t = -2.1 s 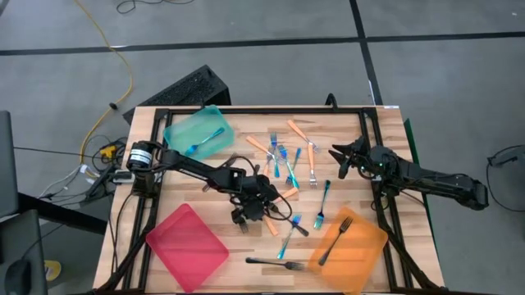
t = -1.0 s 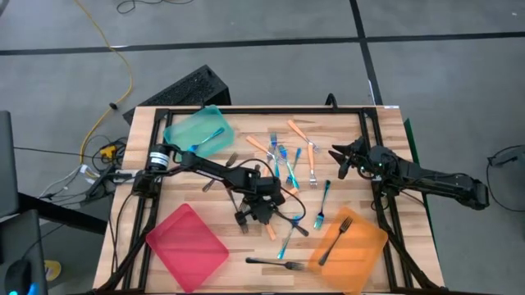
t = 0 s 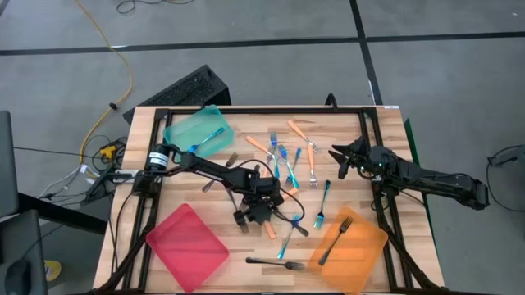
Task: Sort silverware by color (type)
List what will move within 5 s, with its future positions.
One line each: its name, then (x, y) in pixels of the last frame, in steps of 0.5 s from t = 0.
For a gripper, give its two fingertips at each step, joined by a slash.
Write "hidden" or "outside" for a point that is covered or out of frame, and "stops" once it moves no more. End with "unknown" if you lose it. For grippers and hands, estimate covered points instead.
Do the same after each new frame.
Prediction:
wooden-handled fork: (262, 216) (262, 216) (261, 216) (264, 213) (267, 208) (250, 213) (228, 220) (205, 227) (195, 232) (189, 239) (187, 243)
robot's left gripper: (269, 221)/(262, 224) (267, 220)/(261, 224) (264, 221)/(263, 222) (266, 220)/(265, 221) (269, 215)/(267, 216) (265, 204)/(263, 205) (233, 215)/(231, 216) (211, 227)/(210, 228) (201, 230)/(199, 233) (195, 241)/(194, 242) (198, 245)/(197, 247)

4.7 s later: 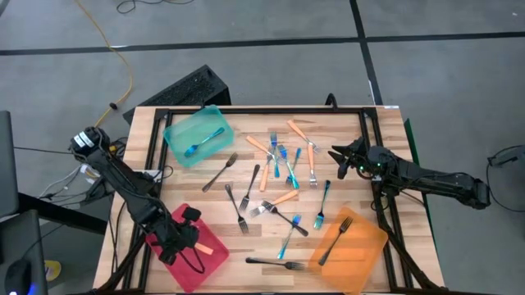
robot's left gripper: (195, 243)/(195, 245) (197, 247)/(196, 248) (196, 250)/(195, 252) (197, 252)/(197, 254) stops

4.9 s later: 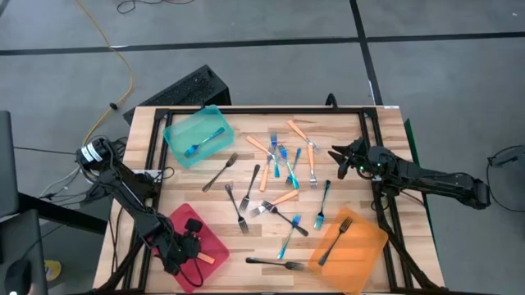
robot's left gripper: (200, 250)/(197, 256) (198, 249)/(195, 256) (195, 245)/(192, 252) (202, 227)/(201, 234) (215, 184)/(217, 190) (215, 162)/(219, 166) (221, 160)/(225, 163) (234, 161)/(238, 165) (246, 149)/(250, 153) (254, 140)/(258, 144) (259, 138)/(262, 143)

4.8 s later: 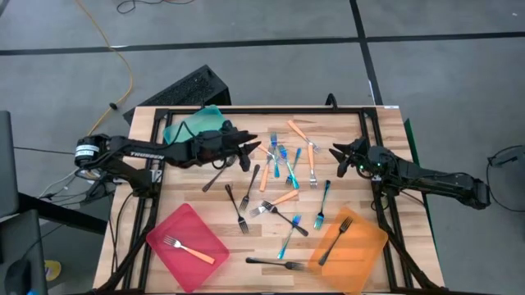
robot's left gripper: (258, 136)/(260, 141) (277, 143)/(279, 149) (293, 161)/(292, 167) (294, 168)/(293, 174) (296, 159)/(296, 164) (295, 174)/(297, 179) (289, 169)/(293, 171) (290, 170)/(294, 171) (295, 158)/(296, 162) (253, 127)/(256, 132) (244, 127)/(247, 132)
robot's right gripper: (329, 150)/(333, 146) (330, 149)/(334, 145) (330, 149)/(334, 145) (330, 149)/(334, 145) (330, 149)/(334, 145) (330, 149)/(334, 145) (330, 149)/(334, 145) (330, 149)/(334, 145) (324, 141)/(328, 137) (299, 146)/(303, 142) (285, 164)/(289, 160)

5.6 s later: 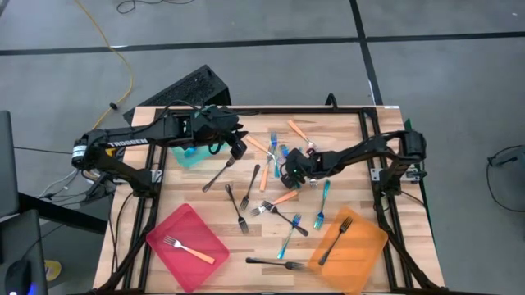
metallic blue fork: (290, 166) (291, 162) (291, 157) (279, 145) (264, 145) (262, 147) (262, 147) (261, 149) stops
wooden-handled fork: (262, 149) (257, 152) (251, 154) stops
metallic blue fork: (275, 154) (269, 156) (263, 159) stops
robot's left gripper: (243, 127)/(247, 132) (242, 126)/(246, 131) (254, 134)/(257, 139) (254, 144)/(254, 149) (254, 141)/(254, 146) (258, 147)/(258, 153) (258, 143)/(258, 150) (258, 142)/(259, 148) (258, 145)/(257, 151) (260, 143)/(259, 149) (262, 146)/(262, 146)
robot's right gripper: (286, 170)/(290, 166) (288, 169)/(289, 168) (288, 161)/(289, 160) (273, 141)/(273, 141) (263, 144)/(263, 143) (261, 147)/(261, 147) stops

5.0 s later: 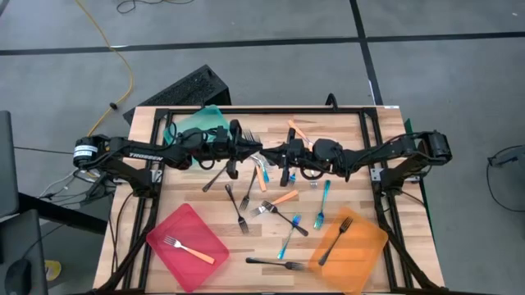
metallic blue fork: (260, 152) (261, 149) (261, 147) hidden hidden (202, 140) (203, 144) (203, 145) stops
robot's left gripper: (262, 146)/(262, 146) (262, 142)/(262, 142) (260, 132)/(260, 132) (234, 115)/(234, 115) (206, 114)/(206, 114) (208, 132)/(208, 132) (208, 142)/(208, 142) (211, 144)/(211, 144) (215, 145)/(215, 145) stops

